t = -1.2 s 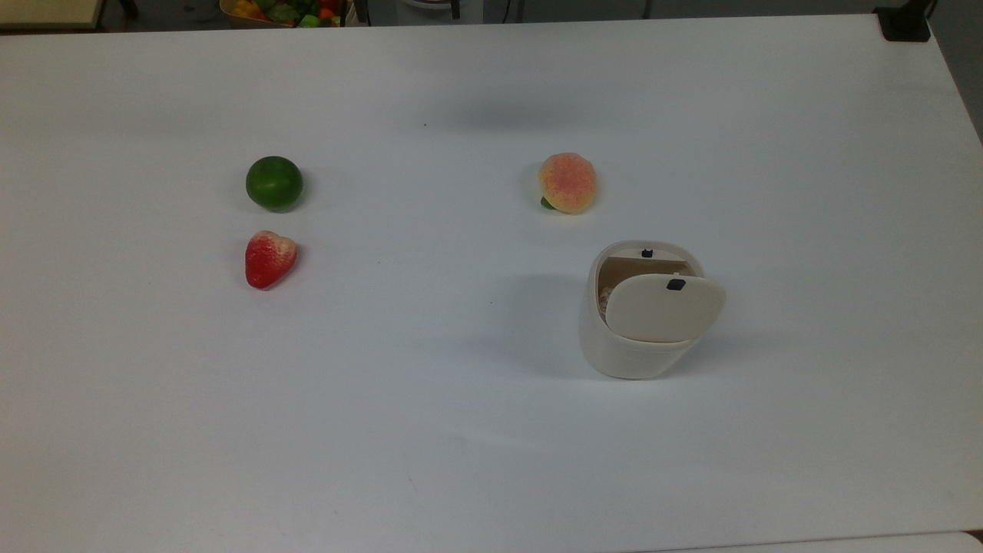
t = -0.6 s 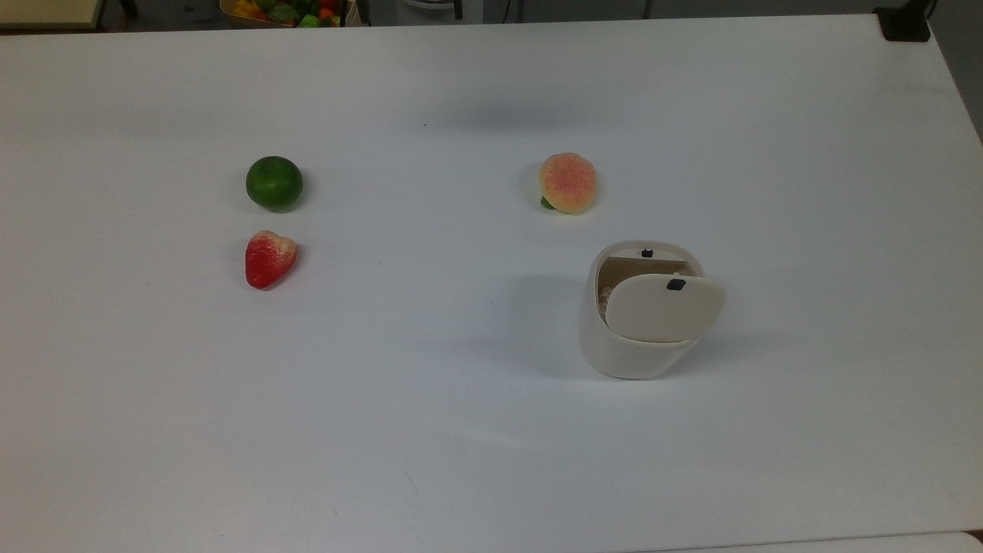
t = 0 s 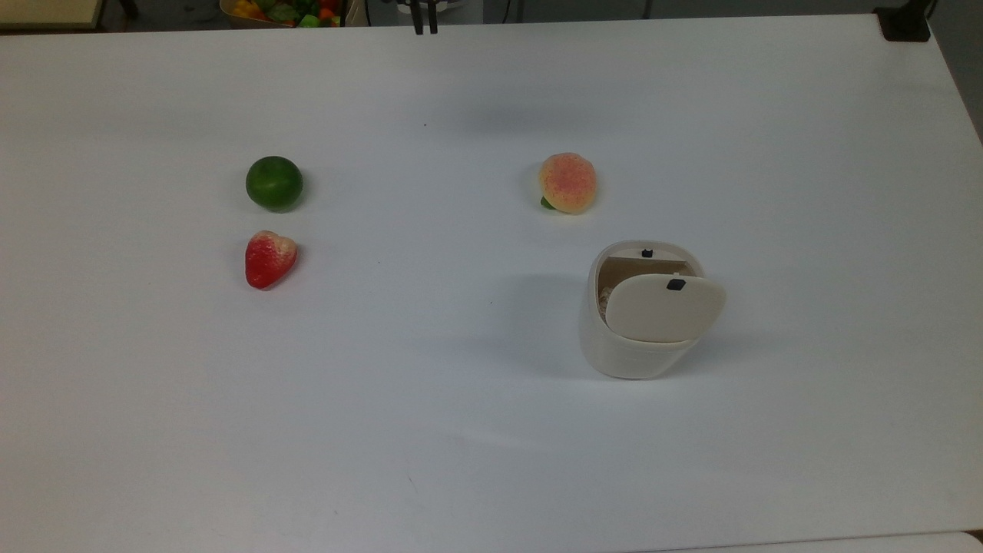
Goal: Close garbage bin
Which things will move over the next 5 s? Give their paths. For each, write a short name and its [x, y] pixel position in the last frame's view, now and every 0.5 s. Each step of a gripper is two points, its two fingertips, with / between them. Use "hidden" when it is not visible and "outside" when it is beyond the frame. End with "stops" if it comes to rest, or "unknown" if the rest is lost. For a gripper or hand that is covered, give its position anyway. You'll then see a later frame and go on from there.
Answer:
white garbage bin lid: [665, 307] [665, 307] [665, 307] [665, 307] [665, 307] [665, 307] [664, 304] [660, 295] [653, 290] stops
gripper: [419, 33]/[434, 32] [450, 54]/[451, 54] [489, 94]/[490, 94] [600, 157]/[601, 157] [661, 264]/[662, 263] [676, 302]/[677, 302] [673, 304]/[674, 304] [671, 260]/[672, 260] [652, 259]/[653, 259] stops

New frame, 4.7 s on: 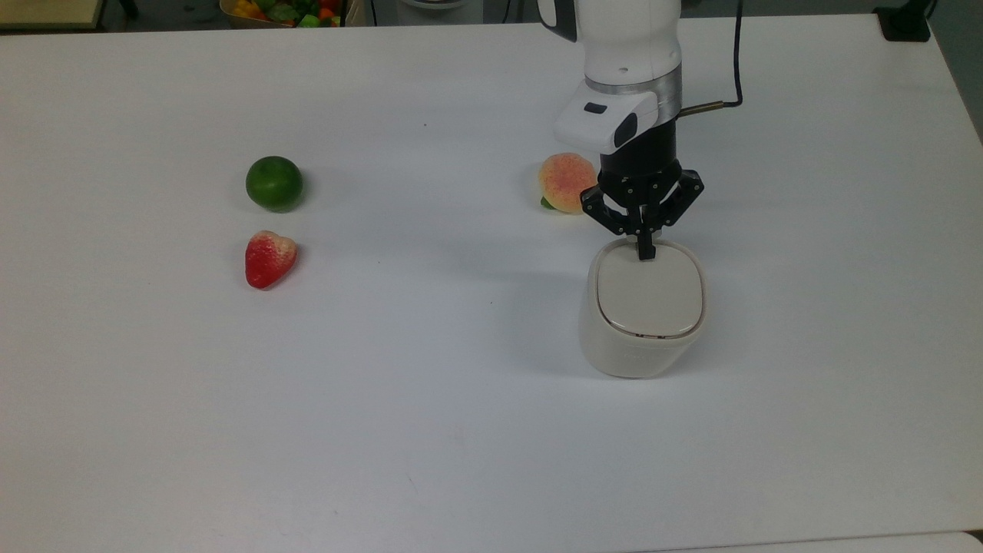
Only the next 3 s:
gripper: [648, 257]/[648, 257] [649, 256]/[650, 256] [652, 231]/[653, 231] [573, 132]/[623, 127] [483, 29]/[569, 25] outside outside

